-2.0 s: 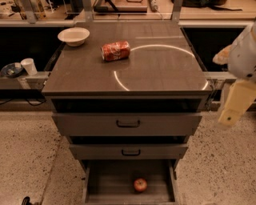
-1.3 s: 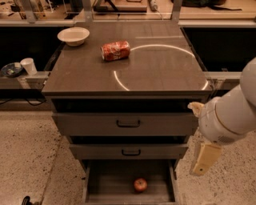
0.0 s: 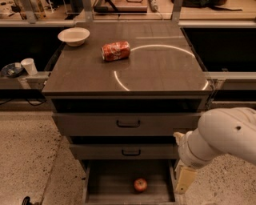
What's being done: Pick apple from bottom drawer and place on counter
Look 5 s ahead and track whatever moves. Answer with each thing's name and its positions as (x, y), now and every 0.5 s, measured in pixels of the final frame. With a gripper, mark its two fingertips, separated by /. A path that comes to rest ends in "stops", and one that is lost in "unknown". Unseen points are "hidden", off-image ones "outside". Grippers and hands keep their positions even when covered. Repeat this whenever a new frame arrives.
robot gripper with yellow fingers: (174, 134)/(178, 193) (173, 131)/(173, 188) (166, 134)/(166, 188) (159, 139)/(158, 187) (156, 141)/(152, 188) (156, 144)/(153, 190) (154, 152)/(153, 196) (155, 158)/(155, 203) (155, 162)/(156, 203) (151, 168)/(151, 203) (150, 170)/(148, 202)

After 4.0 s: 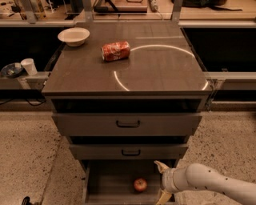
red apple: (140, 185) (140, 185) (140, 185) (140, 185) (140, 185) (140, 185) (140, 185) (141, 184) (141, 181) (144, 179) (148, 177)
robot gripper with yellow fingers: (155, 162)/(156, 203) (151, 168)/(151, 203) (150, 170)/(148, 202) (149, 170)/(146, 200) (148, 169)/(142, 198) (145, 169)/(139, 195) (144, 170)/(137, 193) (143, 174)/(138, 191) (142, 172)/(139, 189) (143, 169)/(142, 188) (146, 167)/(148, 189)

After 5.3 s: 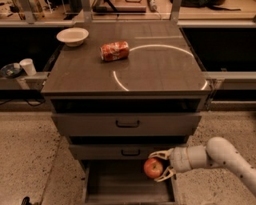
red apple: (154, 168) (158, 158) (162, 146) (155, 139) (149, 133) (143, 123) (138, 108) (136, 95) (136, 83) (136, 73) (137, 66)
robot gripper with yellow fingers: (149, 157)/(155, 180) (152, 146)/(161, 170) (156, 135)/(164, 159) (149, 128)/(158, 152) (142, 121)/(152, 146) (136, 111)/(147, 137) (131, 96)/(142, 122) (130, 81)/(139, 108) (131, 70)/(137, 96) (133, 61)/(136, 86) (135, 55)/(136, 78)

